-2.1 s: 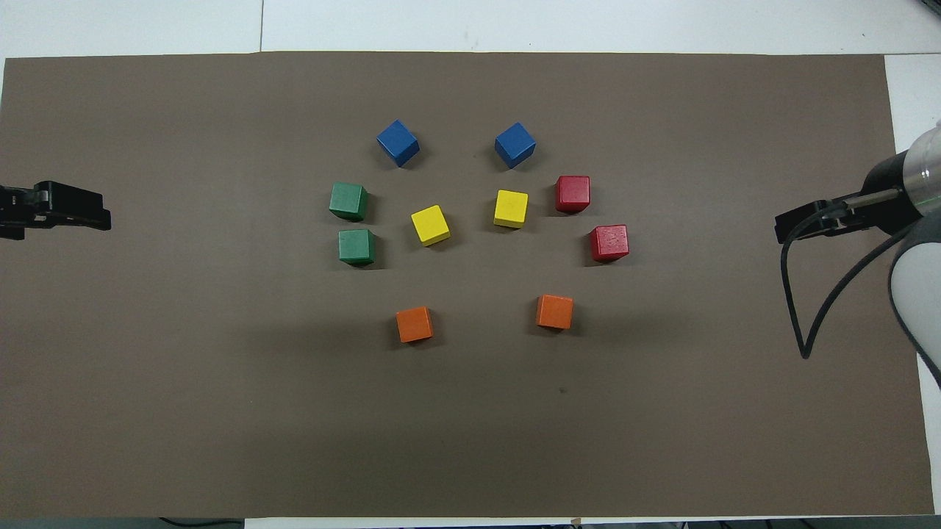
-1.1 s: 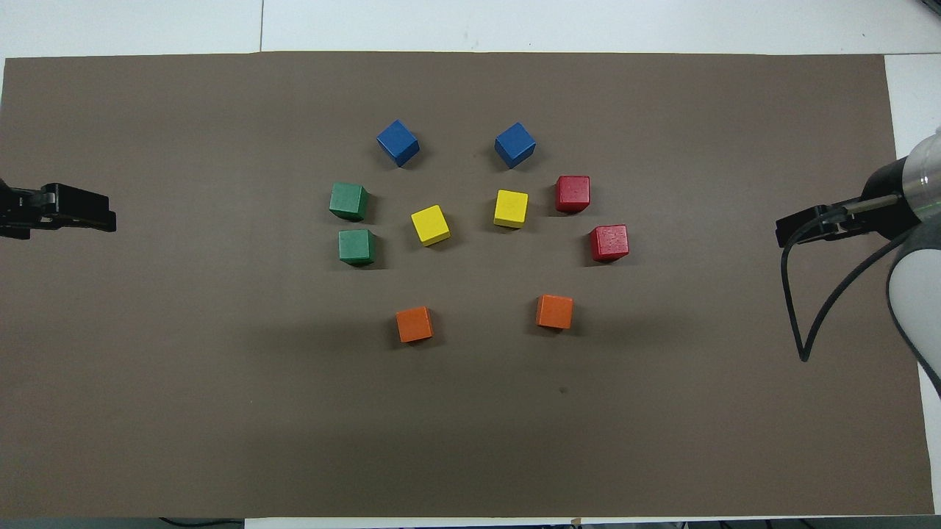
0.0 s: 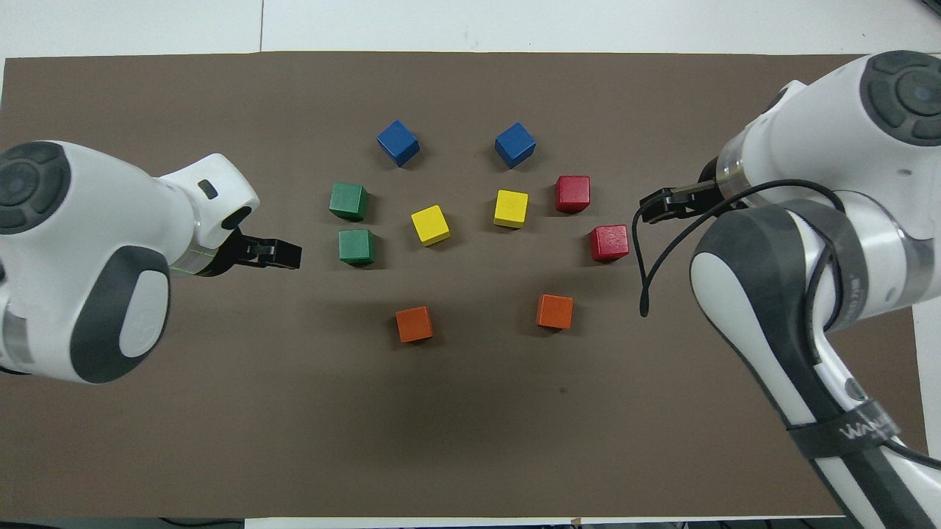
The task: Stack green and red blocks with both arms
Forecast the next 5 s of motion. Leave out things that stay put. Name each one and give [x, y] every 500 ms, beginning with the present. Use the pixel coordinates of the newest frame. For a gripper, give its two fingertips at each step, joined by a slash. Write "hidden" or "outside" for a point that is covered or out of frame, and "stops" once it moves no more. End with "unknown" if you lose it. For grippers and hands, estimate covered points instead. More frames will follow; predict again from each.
green block: [356, 247] [356, 247] [356, 247] [356, 247] [358, 248] [355, 244] [304, 231] [214, 234] [132, 260] [121, 273] [128, 281]
red block: [610, 242] [610, 242] [610, 242] [610, 242] [610, 242] [610, 242] [610, 242] [621, 236] [643, 222] [719, 196] [748, 194]
robot's left gripper: [288, 258]/[226, 253] [341, 242]/[285, 241] [366, 244]/[313, 244] [379, 246]/[328, 246] [386, 247]/[338, 246] [372, 245]/[343, 243] [312, 222]/[280, 223] [186, 232]/[152, 234] [134, 261]/[102, 262] [140, 276]/[110, 277] [145, 281]/[115, 282]
robot's right gripper: [719, 205]/[654, 214] [667, 220]/[609, 226] [647, 226]/[591, 230] [641, 230]/[586, 233] [641, 232]/[587, 235] [643, 240]/[590, 243] [646, 243]/[594, 246] [641, 246]/[592, 248] [650, 230]/[620, 231] [763, 195]/[730, 197] [760, 198]/[728, 200]

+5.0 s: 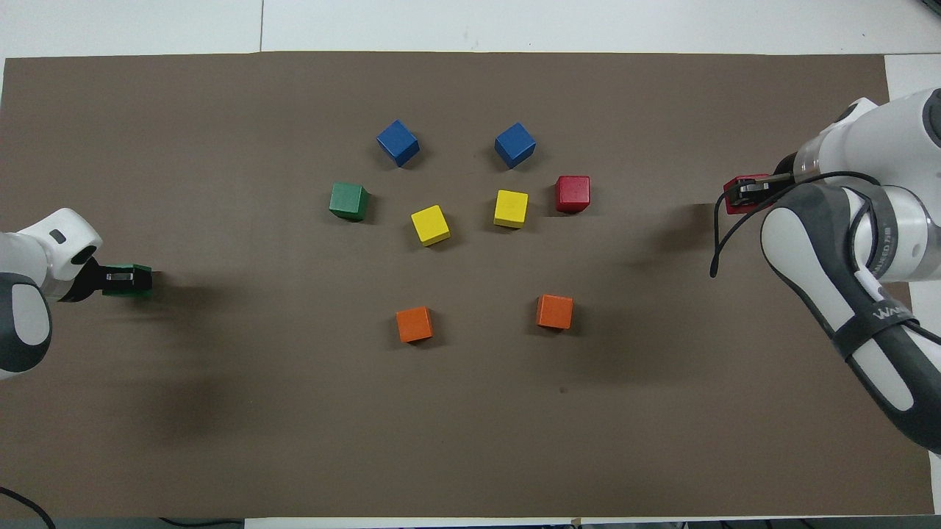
green block: [348, 201] [348, 201] [348, 201] [348, 201] [348, 201] [348, 201] [348, 201] [348, 201] [348, 201] [344, 199] [284, 199]
red block: [748, 194] [745, 205] [744, 216] stops
robot's left gripper: [145, 281]/[115, 282] [149, 283]/[119, 285] [152, 284]/[118, 284] [135, 258]/[80, 254] [205, 190]/[148, 185] [337, 189]/[285, 178] [357, 193]/[308, 179] [363, 198]/[316, 184] [368, 204]/[321, 191] [362, 203]/[335, 196] [303, 177]/[273, 174]
robot's right gripper: [760, 198]/[728, 200] [763, 208]/[732, 210] [762, 218]/[732, 220] [764, 222]/[734, 223] [774, 222]/[727, 224] [798, 202]/[739, 206] [736, 151]/[671, 155] [633, 142]/[574, 147] [621, 144]/[565, 146] [603, 167]/[550, 165] [601, 184]/[550, 184]

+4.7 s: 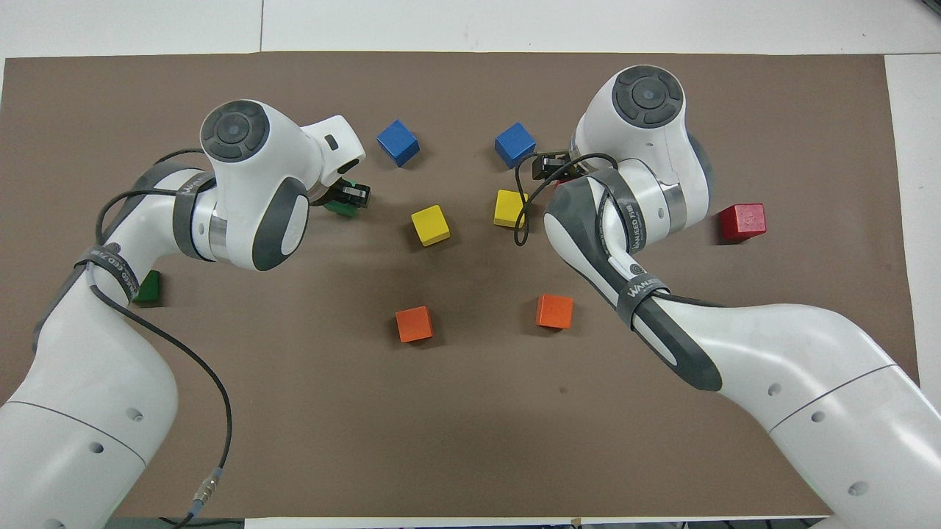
green block: [343, 198] [238, 200] [144, 211] [102, 252] [103, 265] [110, 272] stops
red block: [573, 193] [573, 193] [573, 193] [700, 178] [752, 193] [765, 199] [767, 207] [767, 214] stops
robot's left gripper: [355, 198]/[327, 192] [237, 178]/[205, 178] [138, 223]/[105, 223] [118, 250]/[86, 251] [120, 264]/[88, 265] [126, 272]/[95, 273] [128, 275]/[96, 276] [134, 276]/[79, 275] [109, 254]/[51, 253] [82, 209]/[17, 214] [74, 193]/[3, 205]
robot's right gripper: [601, 177]/[549, 177] [599, 191]/[549, 191] [596, 194]/[566, 194] [690, 171]/[654, 172] [778, 199]/[743, 202] [791, 203]/[758, 206] [780, 211]/[747, 214] [784, 218]/[751, 220] [781, 221]/[749, 222] stops

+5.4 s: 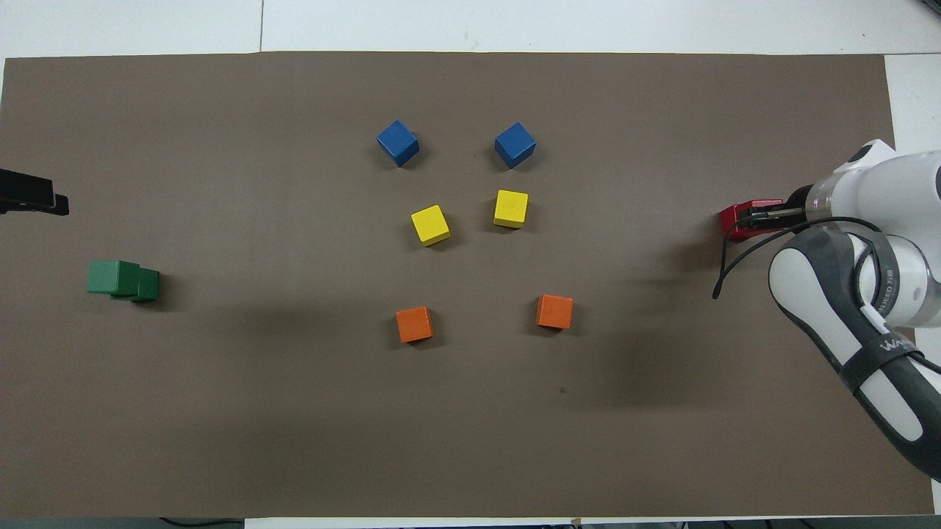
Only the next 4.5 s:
robot's right gripper: [774, 219]/[743, 220] [774, 219]/[743, 220] [774, 215]/[743, 216] [776, 215]/[742, 216] [789, 214]/[735, 216] [814, 209]/[755, 211] [859, 237]/[787, 243] [903, 234]/[822, 241] [906, 217]/[825, 224] [909, 212]/[828, 219]

